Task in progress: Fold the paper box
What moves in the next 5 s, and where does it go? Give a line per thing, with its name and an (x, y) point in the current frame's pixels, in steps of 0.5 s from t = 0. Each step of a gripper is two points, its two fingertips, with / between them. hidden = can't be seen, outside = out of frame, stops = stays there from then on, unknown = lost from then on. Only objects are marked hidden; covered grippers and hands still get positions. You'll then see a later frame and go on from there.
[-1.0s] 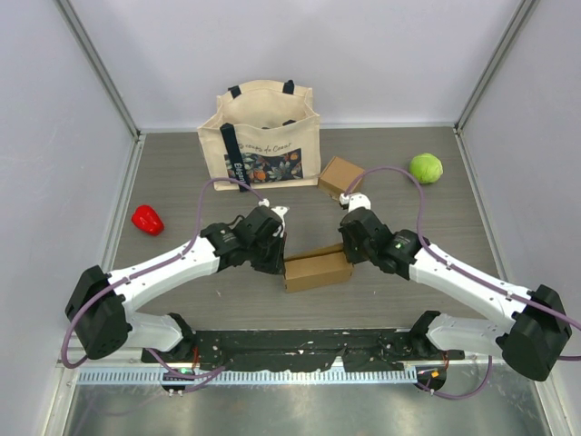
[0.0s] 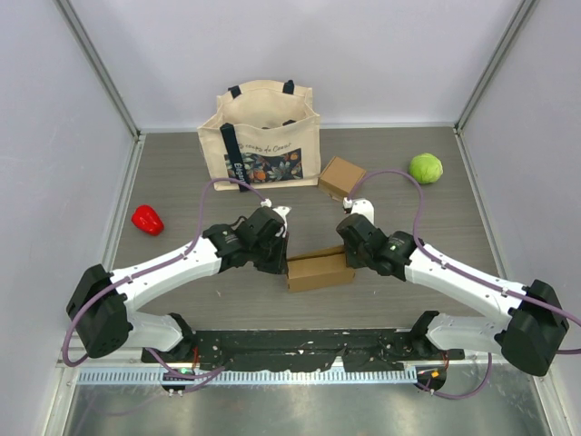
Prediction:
robot's left gripper: (287, 271)/(287, 271) (288, 272)/(288, 272) (289, 272)/(289, 272) (290, 272)/(290, 272) (292, 273)/(292, 273) (292, 273)/(292, 273) (294, 275)/(294, 275) stops
robot's right gripper: (349, 256)/(355, 255) (351, 255)/(355, 255) (353, 256)/(362, 256) (356, 254)/(359, 254) (358, 254)/(362, 253) (347, 244)/(364, 242) (349, 237)/(361, 238) (353, 242)/(358, 243) (352, 244)/(363, 245) stops

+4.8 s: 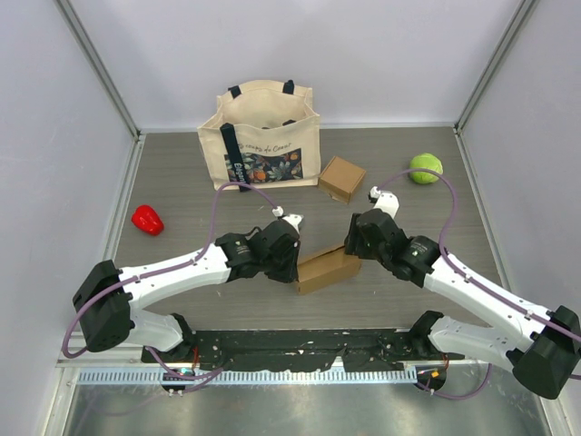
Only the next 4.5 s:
long brown cardboard box: (329, 269) (328, 267) (326, 266) (327, 265) (327, 266) (330, 273) (331, 279) (329, 278) (328, 245) (317, 219)
robot's left gripper: (297, 277)/(297, 277) (285, 279)/(299, 283) (313, 246)/(315, 247) (313, 270)/(314, 270) (310, 269)/(316, 271) (313, 284)/(315, 284) (284, 282)/(308, 288) (293, 274)/(307, 272) (301, 233)/(312, 230) (270, 201)/(298, 197)
robot's right gripper: (346, 242)/(364, 243) (350, 248)/(363, 250) (350, 248)/(362, 250) (351, 228)/(357, 229) (354, 240)/(354, 241) (360, 247)/(361, 248) (362, 252)/(380, 263) (353, 268)/(362, 274) (353, 225)/(362, 232) (346, 197)/(366, 207)

